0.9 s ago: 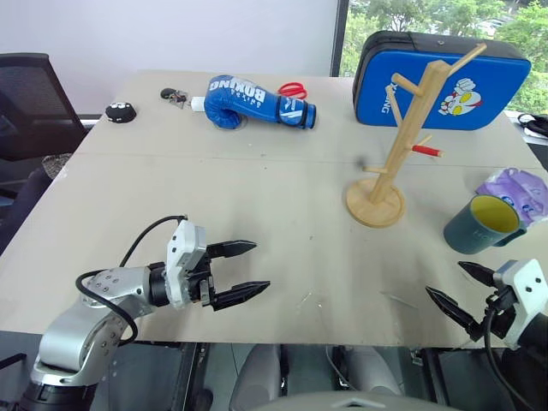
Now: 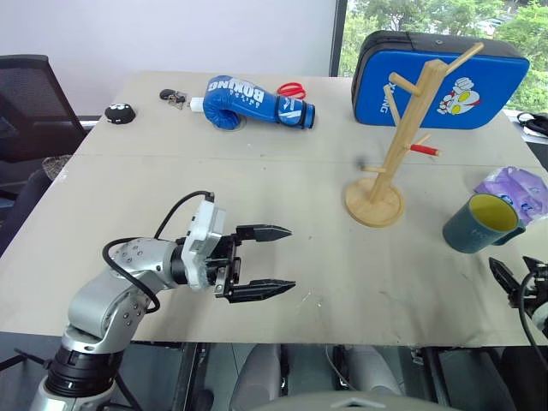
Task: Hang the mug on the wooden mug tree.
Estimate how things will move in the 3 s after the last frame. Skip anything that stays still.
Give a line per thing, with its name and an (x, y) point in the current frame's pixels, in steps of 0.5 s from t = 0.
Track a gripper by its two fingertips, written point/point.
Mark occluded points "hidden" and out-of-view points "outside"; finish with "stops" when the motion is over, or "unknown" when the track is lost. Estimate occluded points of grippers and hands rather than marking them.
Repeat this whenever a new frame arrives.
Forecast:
teal mug with yellow interior: (482, 223) (482, 224) (482, 225) (458, 194) (432, 182) (404, 180) (395, 179)
left gripper: (292, 232)/(296, 283) (292, 231)/(297, 282) (287, 230)/(294, 281) (274, 215)/(285, 265) (253, 208)/(264, 254) (250, 208)/(262, 253) (247, 208)/(259, 253)
right gripper: (490, 258)/(522, 256) (504, 245)/(527, 246) (501, 234)/(513, 232) (475, 194)/(483, 188) (451, 177)/(457, 168) (421, 174)/(432, 159) (411, 179)/(426, 164)

